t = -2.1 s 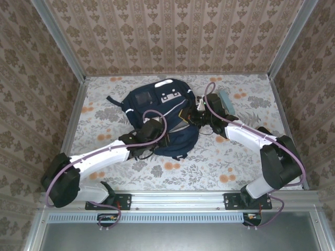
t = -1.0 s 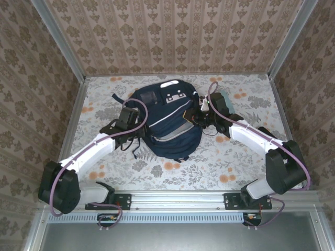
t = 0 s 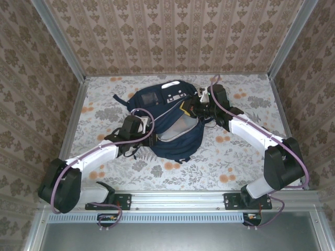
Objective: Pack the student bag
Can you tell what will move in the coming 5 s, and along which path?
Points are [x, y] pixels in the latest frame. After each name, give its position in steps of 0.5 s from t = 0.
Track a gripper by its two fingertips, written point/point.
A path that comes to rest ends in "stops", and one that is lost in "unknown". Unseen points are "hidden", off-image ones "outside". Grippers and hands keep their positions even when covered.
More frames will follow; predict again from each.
navy blue backpack: [167, 119] [167, 119] [167, 119] [167, 119] [167, 119] [162, 119] [154, 119] [146, 120] stops
black and white pencil case: [270, 142] [270, 142] [270, 142] [270, 142] [270, 142] [270, 142] [268, 141] [265, 139] [244, 131] [237, 128] [234, 130]
left gripper: [157, 137]/[156, 142] [158, 133]/[157, 139] [160, 129]/[159, 136] [166, 124]/[164, 129] [169, 118]/[167, 123] [162, 116]/[160, 120] [154, 118]/[152, 122] [149, 121]/[147, 125] stops
right gripper: [180, 108]/[184, 111] [180, 108]/[184, 112] [181, 109]/[185, 112] [181, 109]/[185, 112] [181, 109]/[190, 117] [207, 108]/[218, 117] [233, 112]/[243, 121] [249, 120]/[260, 134] [234, 114]/[247, 129] [232, 113]/[246, 129] [230, 119]/[244, 134]

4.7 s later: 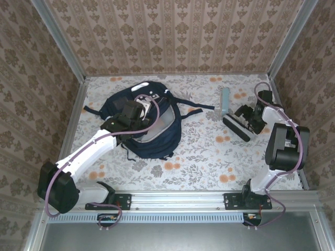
black and white pencil case: [239, 128] [232, 132] [225, 136] [220, 136] [219, 136] [214, 134] [195, 130] [176, 127] [166, 121] stops
left gripper: [150, 123]/[148, 127] [150, 122]/[149, 126] [151, 122]/[149, 125] [151, 121]/[150, 125] [151, 121]/[150, 125] [151, 121]/[149, 124] [150, 118]/[148, 122] [149, 115]/[147, 119] [149, 114]/[147, 117] [151, 115]/[149, 118] [152, 116]/[150, 119]
right gripper: [236, 113]/[250, 130] [226, 123]/[239, 137] [217, 133]/[228, 144] [209, 139]/[225, 146] [206, 141]/[224, 147] [200, 142]/[217, 148] [184, 137]/[199, 142] [169, 132]/[181, 137] [160, 124]/[171, 129] [167, 125]/[173, 131] [170, 132]/[174, 138]

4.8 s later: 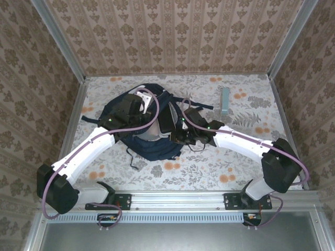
navy blue backpack: [146, 121] [146, 121] [147, 121] [148, 121] [158, 117] [162, 115] stops
left gripper: [151, 115]/[150, 119] [152, 117]/[150, 120] [154, 118]/[151, 122] [157, 117]/[155, 121] [172, 111]/[170, 115] [162, 107]/[160, 116] [150, 114]/[146, 126] [149, 122]/[141, 135] [148, 121]/[141, 135] [147, 123]/[140, 135] [146, 121]/[142, 128]
right gripper: [171, 136]/[174, 142] [169, 127]/[173, 133] [169, 119]/[174, 124] [176, 115]/[182, 122] [189, 121]/[197, 130] [173, 132]/[178, 141] [159, 137]/[161, 146] [160, 135]/[161, 144] [160, 134]/[161, 143] [160, 134]/[161, 143] [157, 132]/[159, 141]

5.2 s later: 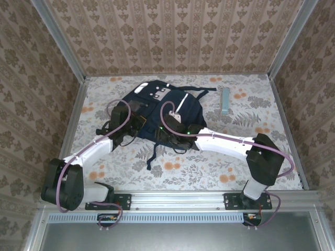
navy blue backpack: [162, 116] [162, 116] [162, 116] [162, 116] [161, 116] [156, 116] [151, 116] [148, 117] [149, 117] [152, 119] [153, 120]
left gripper: [146, 119]/[142, 125] [146, 119]/[143, 125] [146, 119]/[143, 125] [146, 120]/[143, 126] [145, 123]/[141, 129] [141, 125]/[137, 134] [138, 127]/[132, 139] [136, 130]/[130, 141] [136, 133]/[132, 140] [129, 127]/[126, 133] [129, 127]/[126, 133]
right gripper: [155, 132]/[158, 141] [154, 134]/[158, 142] [152, 133]/[158, 142] [154, 133]/[161, 141] [176, 139]/[178, 145] [162, 138]/[165, 144] [149, 137]/[151, 144] [146, 137]/[149, 144] [161, 135]/[164, 143] [160, 142]/[165, 150] [158, 145]/[163, 153]

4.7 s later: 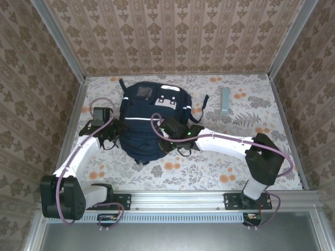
left gripper: [127, 125]/[124, 131] [130, 128]/[127, 134] [134, 131]/[131, 137] [136, 131]/[132, 137] [137, 129]/[133, 135] [138, 127]/[134, 133] [139, 125]/[136, 130] [141, 123]/[138, 128] stops
right gripper: [160, 145]/[165, 152] [156, 145]/[162, 153] [153, 146]/[158, 153] [158, 139]/[163, 147] [169, 129]/[173, 136] [179, 118]/[183, 126] [174, 118]/[178, 126] [166, 122]/[170, 128] [166, 126]/[170, 132] [169, 131]/[173, 136] [173, 131]/[178, 136]

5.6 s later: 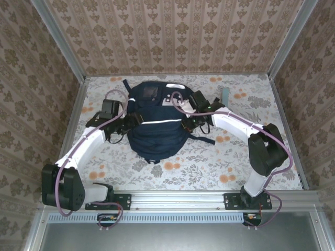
navy blue backpack: [159, 120] [160, 119] [161, 119] [164, 117] stops
left gripper: [143, 119]/[140, 124] [168, 106]/[166, 111] [176, 110]/[171, 113] [177, 107]/[172, 112] [173, 106]/[161, 114] [176, 124]/[171, 133] [180, 134]/[177, 143] stops
right gripper: [182, 124]/[186, 130] [185, 120]/[189, 127] [183, 126]/[187, 132] [173, 137]/[180, 145] [178, 127]/[180, 133] [185, 124]/[195, 133] [187, 122]/[198, 133] [187, 124]/[195, 134] [187, 125]/[193, 134] [185, 125]/[190, 132] [183, 124]/[188, 131]

